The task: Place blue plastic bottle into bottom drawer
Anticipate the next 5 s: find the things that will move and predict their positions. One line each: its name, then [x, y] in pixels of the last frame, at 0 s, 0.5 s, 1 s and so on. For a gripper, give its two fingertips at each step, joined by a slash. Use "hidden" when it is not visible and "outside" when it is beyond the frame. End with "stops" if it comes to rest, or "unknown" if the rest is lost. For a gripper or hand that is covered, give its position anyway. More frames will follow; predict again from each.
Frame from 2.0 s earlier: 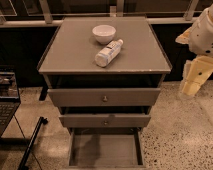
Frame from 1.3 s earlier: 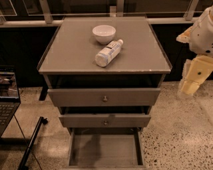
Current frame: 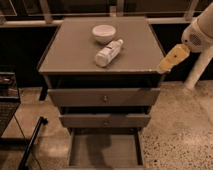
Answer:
robot gripper with yellow fingers: [160, 71]/[161, 66] [157, 70]/[159, 66] [140, 66]/[143, 62] [126, 62]/[129, 58] [125, 60]/[129, 56] [115, 59]/[119, 55] [103, 58]/[108, 55] [88, 54]/[93, 51] [82, 52]/[89, 50] [84, 52]/[92, 50] [89, 49]/[101, 50]

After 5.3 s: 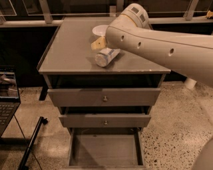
clear plastic bottle with blue label: [109, 53] [109, 53] [109, 53] [109, 53] [109, 52] [110, 51] [110, 50] [110, 50] [111, 49] [120, 47] [129, 44]
robot gripper with yellow fingers: [92, 47]/[108, 50] [92, 48]/[109, 51] [92, 48]/[110, 52] [93, 49]/[112, 54] [94, 49]/[113, 53] [98, 49]/[114, 52] [100, 48]/[115, 51] [101, 49]/[115, 51] [103, 48]/[117, 50] [111, 45]/[125, 48] [120, 42]/[133, 46]

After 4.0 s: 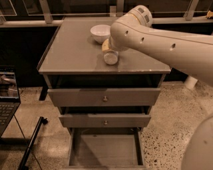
clear plastic bottle with blue label: [111, 49] [120, 47] [129, 44] [132, 42] [125, 41] [125, 43] [125, 46] [127, 51] [128, 56] [127, 59] [121, 67]
robot gripper with yellow fingers: [103, 48]/[117, 50] [111, 45]/[125, 48] [120, 42]/[133, 46] [124, 39]/[135, 45] [117, 38]/[126, 45] [118, 40]/[126, 48] [119, 42]/[127, 50] [122, 45]/[129, 55] [124, 50]/[130, 60] [123, 53]/[130, 64] [117, 60]/[124, 72]

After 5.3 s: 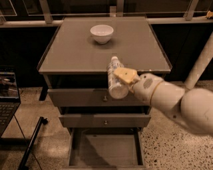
clear plastic bottle with blue label: [117, 78] [121, 97] [125, 109] [124, 111] [127, 116] [125, 127] [125, 131] [124, 133] [121, 138] [118, 142] [116, 145]
robot gripper with yellow fingers: [114, 72]/[121, 83] [119, 91]/[125, 101] [124, 103]/[128, 113] [124, 105]/[128, 116] [127, 110]/[130, 121] [127, 119]/[129, 132] [126, 123]/[128, 136] [125, 125]/[128, 138] [122, 130]/[125, 143] [119, 135]/[121, 149] [117, 138]/[119, 152]

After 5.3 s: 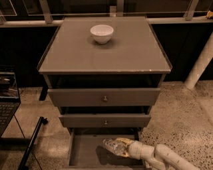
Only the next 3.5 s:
clear plastic bottle with blue label: [114, 147] [114, 149] [115, 150] [116, 151] stops
robot gripper with yellow fingers: [115, 139]/[117, 153] [114, 142]/[115, 156] [114, 143]/[115, 157] [115, 144]/[116, 158] [115, 145]/[116, 159] [116, 146]/[116, 159] [116, 143]/[115, 158] [115, 142]/[115, 159]

